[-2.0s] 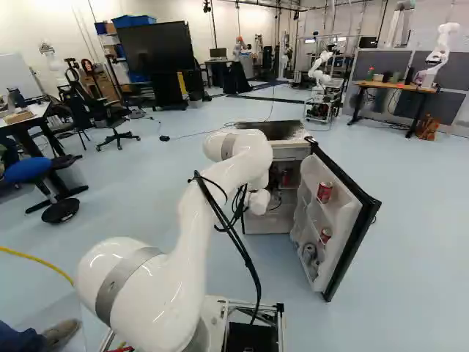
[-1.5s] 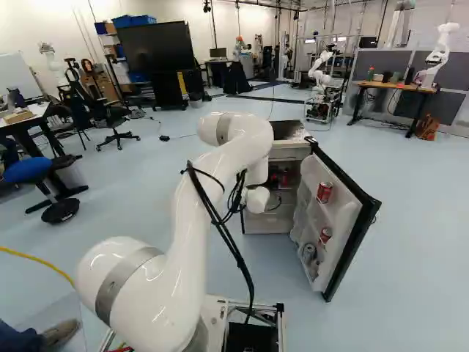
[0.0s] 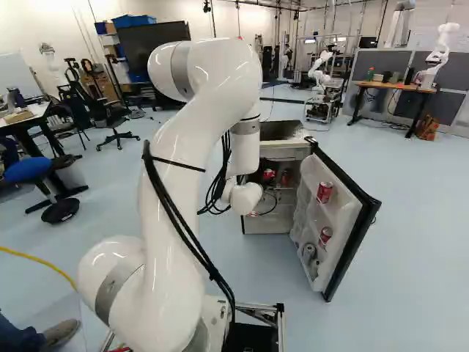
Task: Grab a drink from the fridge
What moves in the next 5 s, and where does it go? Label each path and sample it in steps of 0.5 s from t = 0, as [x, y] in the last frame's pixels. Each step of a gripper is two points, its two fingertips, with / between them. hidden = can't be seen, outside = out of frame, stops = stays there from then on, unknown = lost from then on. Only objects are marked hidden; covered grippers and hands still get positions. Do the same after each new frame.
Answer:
red soda can: [269, 177] [266, 172] [265, 167] [264, 160] [264, 152] [264, 144] [266, 137] [266, 133] stops
robot gripper: [263, 177]/[276, 178] [259, 174]/[273, 175] [258, 169]/[272, 170] [257, 161]/[271, 162] [256, 154]/[271, 154] [257, 146]/[272, 146] [258, 138]/[273, 139] [259, 134]/[273, 135] stops

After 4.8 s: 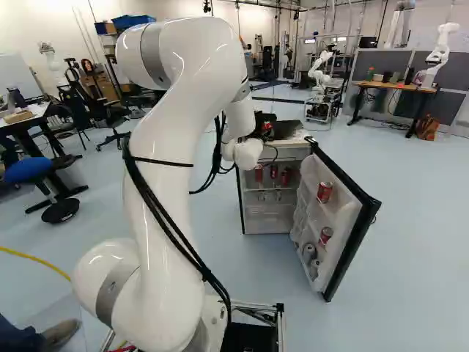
robot gripper: [260, 131]/[273, 132] [260, 131]/[273, 132] [260, 132]/[273, 132] [258, 132]/[275, 132] [253, 130]/[281, 130] [252, 127]/[288, 128] [258, 127]/[297, 131] [266, 128]/[308, 134] [277, 129]/[321, 138] [289, 131]/[334, 142] [302, 134]/[346, 146]

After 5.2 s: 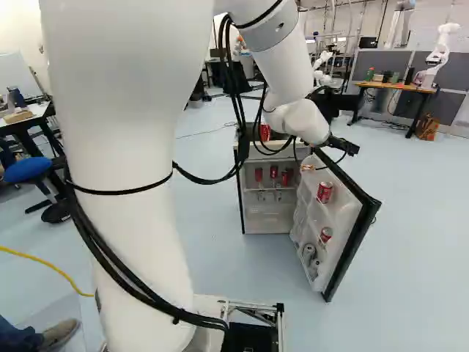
robot gripper: [307, 135]/[351, 148] [322, 140]/[364, 153] [336, 144]/[375, 158] [342, 151]/[378, 168] [343, 155]/[378, 175] [344, 159]/[378, 182] [347, 163]/[379, 188] [351, 169]/[382, 194] [350, 170]/[379, 196] [346, 171]/[375, 198] [344, 171]/[373, 200]

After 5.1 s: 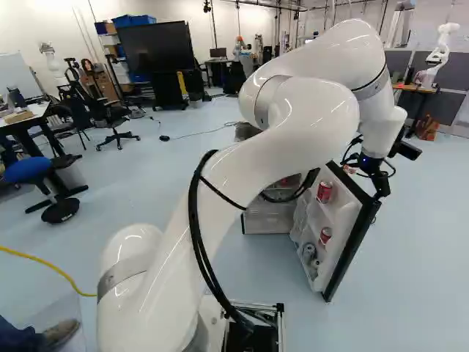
black mini fridge door: [333, 219] [328, 220] [317, 221] [307, 220] [298, 219] [292, 216] [288, 214] [285, 212] [283, 209] [282, 207] [281, 205]
robot gripper: [344, 172]/[372, 200] [340, 175]/[368, 202] [334, 179]/[360, 203] [326, 182]/[352, 205] [318, 184]/[344, 206] [310, 185]/[335, 208] [300, 186]/[325, 210] [289, 188]/[313, 211] [277, 190]/[302, 211] [265, 192]/[290, 212] [257, 190]/[283, 209]

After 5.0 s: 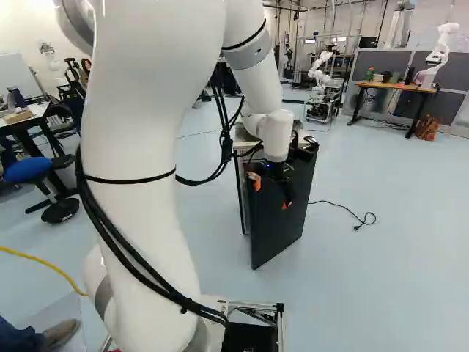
black mini fridge door: [281, 205] [279, 202] [278, 200] [277, 198] [276, 197] [276, 196] [276, 195] [275, 195] [275, 193] stops
robot gripper: [257, 190]/[283, 209] [251, 186]/[278, 203] [245, 181]/[272, 195] [240, 173]/[267, 186] [242, 166]/[270, 178] [242, 165]/[270, 176] [242, 162]/[271, 172] [241, 155]/[271, 162] [241, 152]/[271, 157] stops

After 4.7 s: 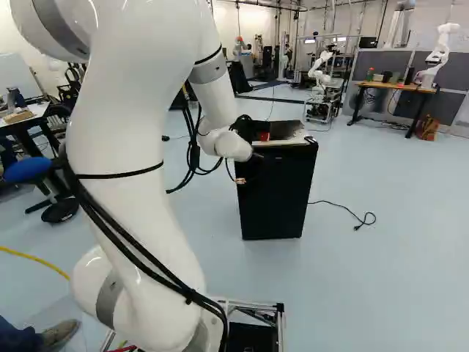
robot gripper: [240, 149]/[270, 155] [239, 148]/[269, 154] [239, 147]/[268, 153] [239, 148]/[268, 154] [240, 148]/[268, 154] [238, 146]/[268, 153] [237, 143]/[268, 149] [241, 137]/[272, 141] [246, 132]/[276, 135] [251, 128]/[278, 130] [256, 128]/[274, 130]

